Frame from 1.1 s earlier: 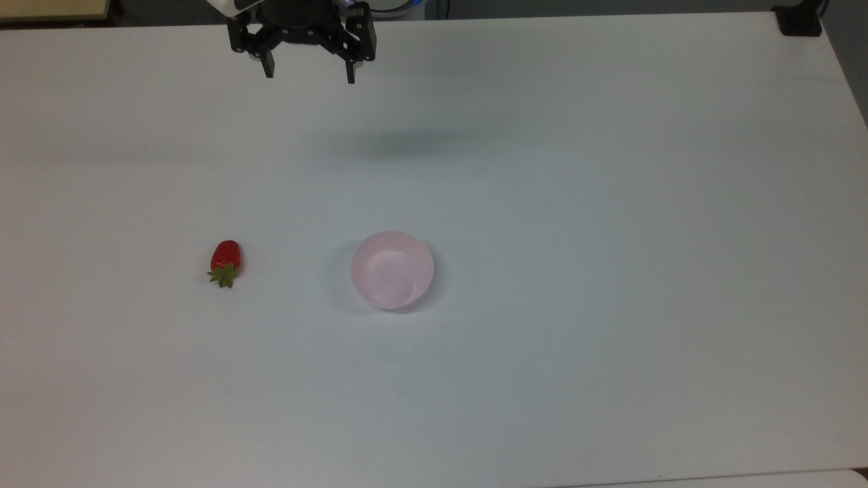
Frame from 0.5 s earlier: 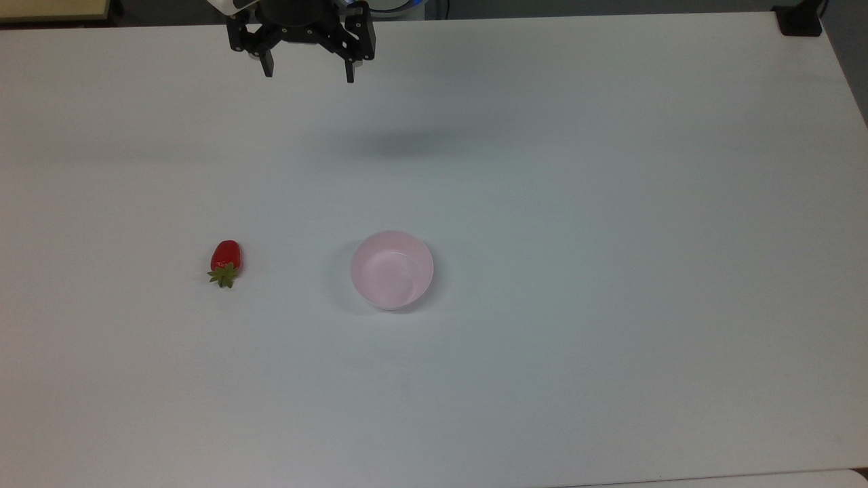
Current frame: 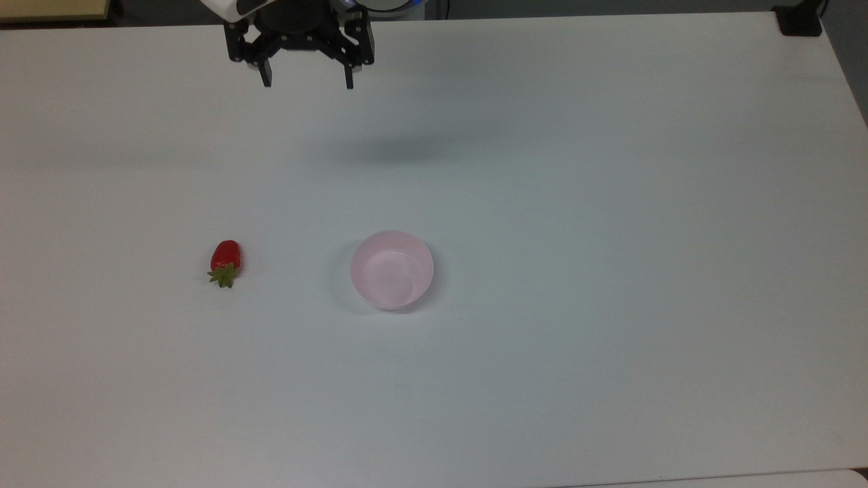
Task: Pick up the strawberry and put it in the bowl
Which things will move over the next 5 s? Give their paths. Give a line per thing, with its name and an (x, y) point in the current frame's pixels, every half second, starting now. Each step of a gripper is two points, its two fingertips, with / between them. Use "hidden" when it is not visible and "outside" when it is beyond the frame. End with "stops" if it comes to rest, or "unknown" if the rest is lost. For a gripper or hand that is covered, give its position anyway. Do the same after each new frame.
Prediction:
red strawberry with green leaves: (225, 263) (225, 263) (225, 263) (225, 263) (226, 263) (234, 261) (290, 260) (361, 262) (382, 267) (379, 272) (377, 274)
gripper: (269, 81)/(344, 81) (244, 135)/(317, 133) (210, 206)/(277, 206) (203, 244)/(264, 245) (210, 265)/(260, 268) (217, 268)/(246, 270) (284, 259)/(315, 261) (349, 262)/(380, 265) (372, 265)/(401, 268) (361, 260)/(421, 266) (349, 180)/(417, 188)

